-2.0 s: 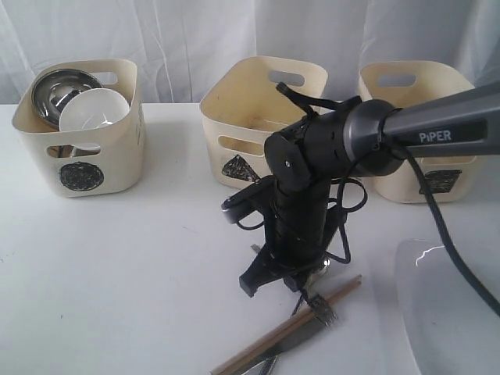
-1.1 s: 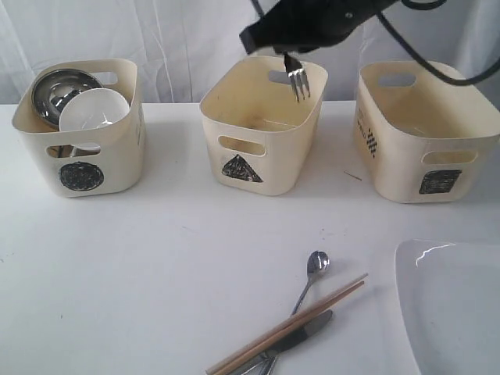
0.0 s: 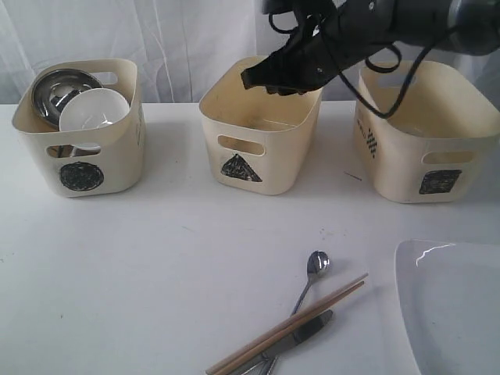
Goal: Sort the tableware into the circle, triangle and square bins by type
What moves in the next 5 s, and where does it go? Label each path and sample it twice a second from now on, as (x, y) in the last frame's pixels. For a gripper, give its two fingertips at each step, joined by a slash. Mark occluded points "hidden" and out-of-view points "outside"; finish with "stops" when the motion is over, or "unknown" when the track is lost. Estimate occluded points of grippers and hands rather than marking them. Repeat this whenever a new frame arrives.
wooden chopsticks: (287, 327) (287, 327) (287, 327) (287, 327) (287, 327) (287, 328) (291, 330) (285, 311) (255, 250) (264, 182) (273, 113)
metal table knife: (267, 353) (267, 353) (267, 353) (267, 353) (267, 353) (267, 355) (258, 352) (251, 348) stops
long metal spoon: (293, 315) (293, 315) (293, 315) (293, 315) (293, 315) (294, 315) (300, 318) (304, 320) stops
robot's right gripper: (267, 89)/(285, 85) (331, 220)/(331, 220) (306, 263)/(306, 263) (268, 322)/(261, 285) (240, 353)/(237, 316) (265, 365)/(259, 330) (264, 362)/(261, 347) (256, 338)/(253, 324) (222, 264)/(221, 249) (230, 17)/(241, 7) outside

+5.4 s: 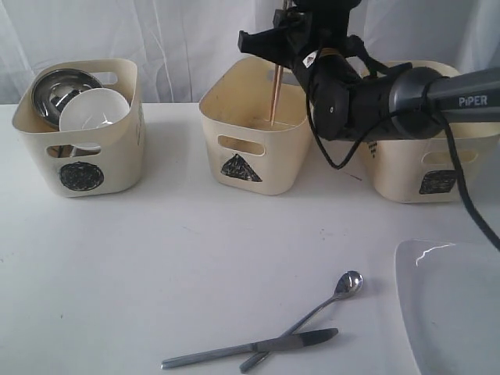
wooden chopsticks: (280, 59) (274, 85) (268, 111) (262, 137) (262, 137) (262, 137) (262, 137) (262, 137) hidden hidden (262, 137)
metal table knife: (251, 348) (251, 348) (251, 348) (251, 348) (251, 348) (251, 348) (251, 346) (245, 329) (227, 297) (194, 229) (250, 61)
robot's right gripper: (275, 18)/(286, 19) (262, 25)/(279, 27) (277, 256)/(291, 247) (214, 357)/(214, 302) outside/(215, 339) outside/(243, 341) (215, 355)/(222, 315) (228, 353)/(229, 342) (200, 314)/(201, 303) (157, 228)/(160, 216) outside

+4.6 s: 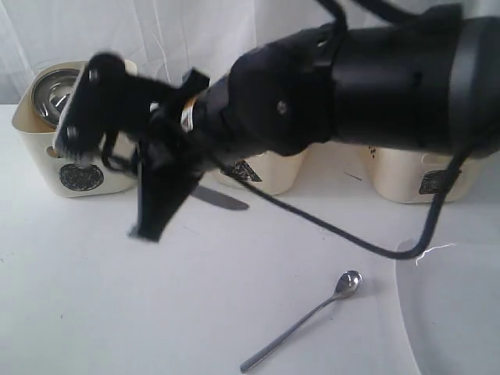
metal table knife: (176, 185) (269, 30) (268, 69) (272, 115) (275, 142) (275, 142) (275, 142) (275, 142) (275, 142) hidden (275, 142)
long metal spoon: (304, 320) (304, 320) (304, 320) (304, 320) (304, 320) (304, 320) (304, 320) (304, 320) (305, 321) (256, 188) (259, 41)
robot's right gripper: (134, 169)/(138, 158) outside (261, 51)/(271, 49) (260, 26)/(277, 25) (302, 226)/(303, 226) (310, 342)/(301, 310) (301, 329)/(291, 297) (332, 336)/(316, 306) (315, 322)/(309, 310) (292, 270)/(291, 265) (241, 11)/(245, 8)

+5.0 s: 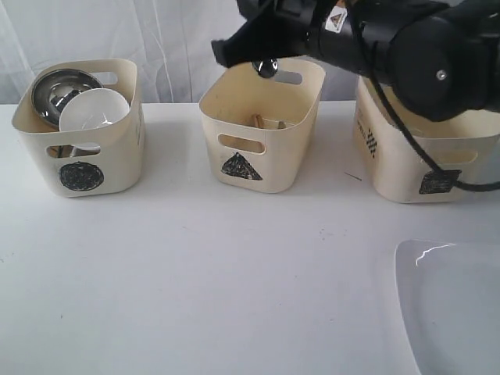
long metal spoon: (264, 30) (276, 52) (262, 98) hidden hidden hidden hidden hidden hidden hidden hidden
white square plate: (491, 320) (491, 320) (491, 320) (491, 320) (491, 320) (491, 320) (491, 320) (491, 320) (436, 338) (416, 344) (415, 345)
robot's right gripper: (244, 2)/outside (268, 35)/(271, 36) (254, 35)/(277, 37) (388, 73)/(388, 73) (495, 226)/(495, 226) outside outside outside (462, 274)/(483, 276) (459, 269)/(476, 263) (437, 292)/(447, 280)

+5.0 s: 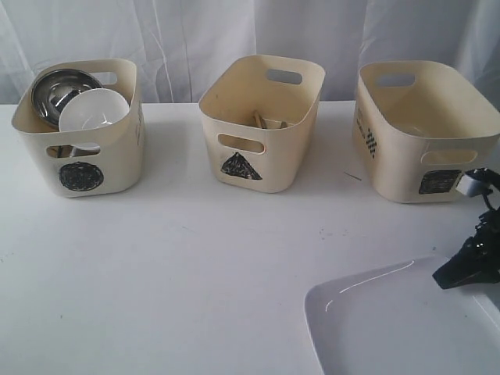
white square plate: (416, 344) (408, 356) (402, 356) (384, 341) (367, 326) (355, 311) (350, 267) (345, 160) (386, 78) (434, 27) (462, 35)
robot's right gripper: (438, 290)/(450, 279) (423, 299)/(426, 296) (413, 300)/(419, 296) (408, 291)/(411, 291) (383, 247)/(384, 247) (389, 227)/(391, 227) (397, 169)/(399, 169) (413, 64)/(416, 65) (471, 2)/(474, 4) outside outside

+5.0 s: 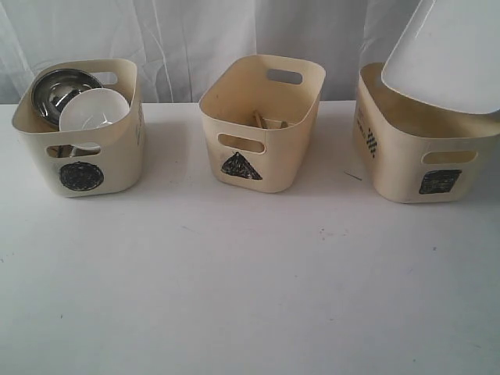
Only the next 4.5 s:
white square plate: (462, 35) (453, 70) (443, 98) (441, 103) stops

